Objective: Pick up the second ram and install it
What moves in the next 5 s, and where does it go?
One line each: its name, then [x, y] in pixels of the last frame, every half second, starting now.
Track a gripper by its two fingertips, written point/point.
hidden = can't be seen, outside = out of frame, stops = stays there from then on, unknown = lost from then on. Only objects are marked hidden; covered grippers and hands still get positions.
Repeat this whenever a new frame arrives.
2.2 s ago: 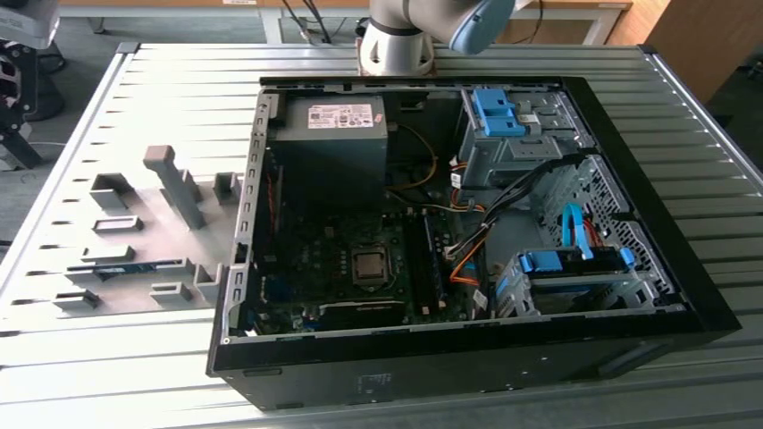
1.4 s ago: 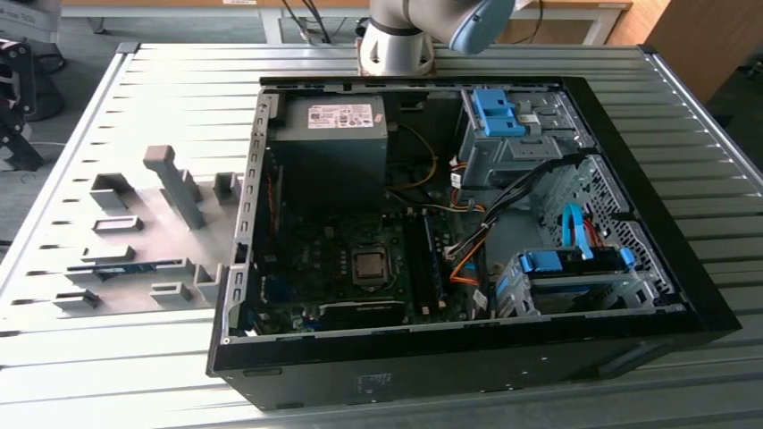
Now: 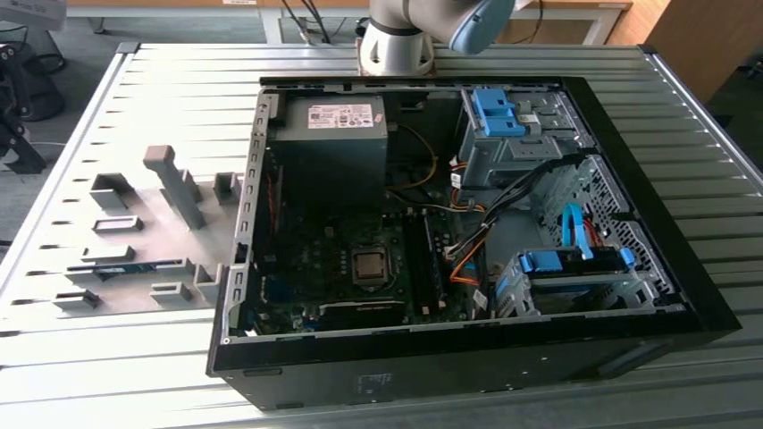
gripper: [37, 174]/[37, 174] [37, 174]/[37, 175] [37, 175]/[37, 175] [37, 175]/[37, 175] [38, 175]/[38, 175] [38, 177]/[38, 177] [38, 177]/[38, 177] [41, 177]/[39, 182] [49, 179]/[45, 190] [56, 182]/[50, 198] [62, 187]/[55, 204]

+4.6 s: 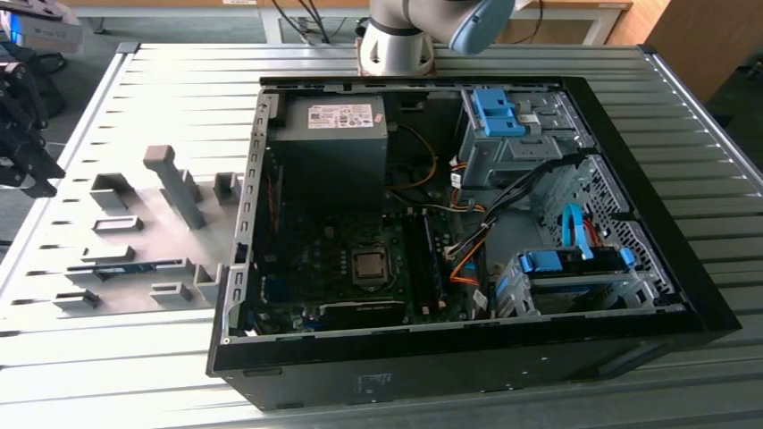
gripper: [57, 183]/[51, 200] [63, 188]/[56, 205] [63, 189]/[57, 205] [64, 189]/[57, 206] [64, 190]/[58, 207] [66, 191]/[59, 208] [67, 193]/[61, 209] [71, 197]/[65, 213] [75, 201]/[69, 218] [76, 204]/[70, 221] [78, 207]/[72, 224]

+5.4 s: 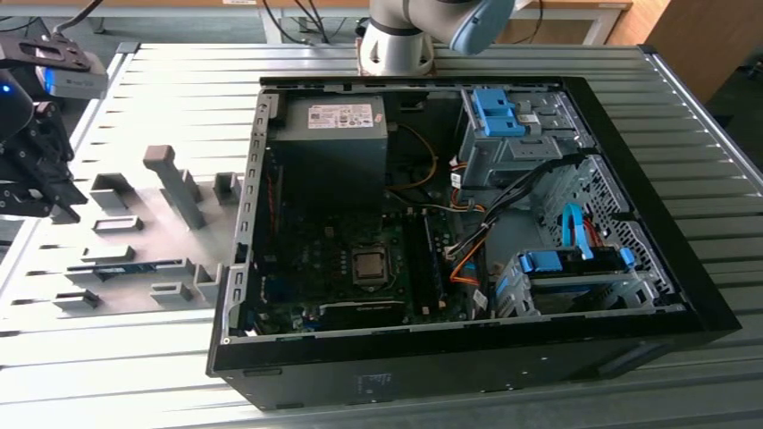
gripper: [79, 208]/[73, 224] [80, 208]/[73, 224] [81, 210]/[75, 226] [82, 211]/[76, 227] [83, 211]/[77, 228] [85, 214]/[79, 230] [88, 217]/[83, 233] [91, 222]/[85, 238] [94, 228]/[89, 244] [97, 230]/[92, 247] [100, 234]/[95, 250]

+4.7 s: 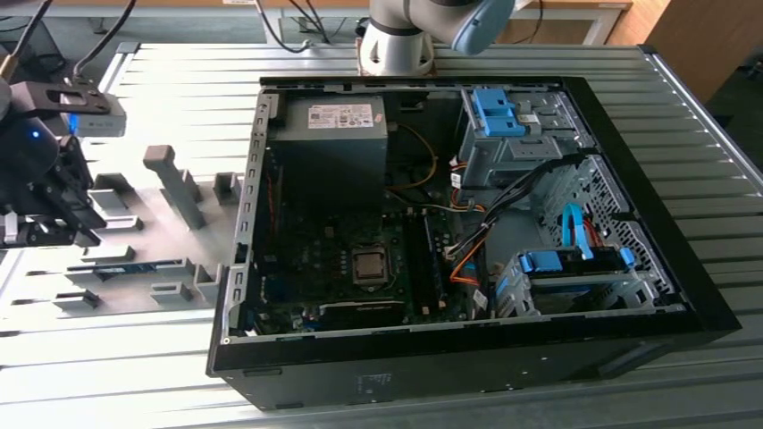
gripper: [99, 231]/[94, 248] [101, 235]/[96, 251] [104, 240]/[99, 256] [105, 243]/[101, 259] [106, 244]/[101, 260] [107, 250]/[103, 266] [111, 253]/[106, 269] [114, 257]/[110, 272] [115, 257]/[110, 273] stops

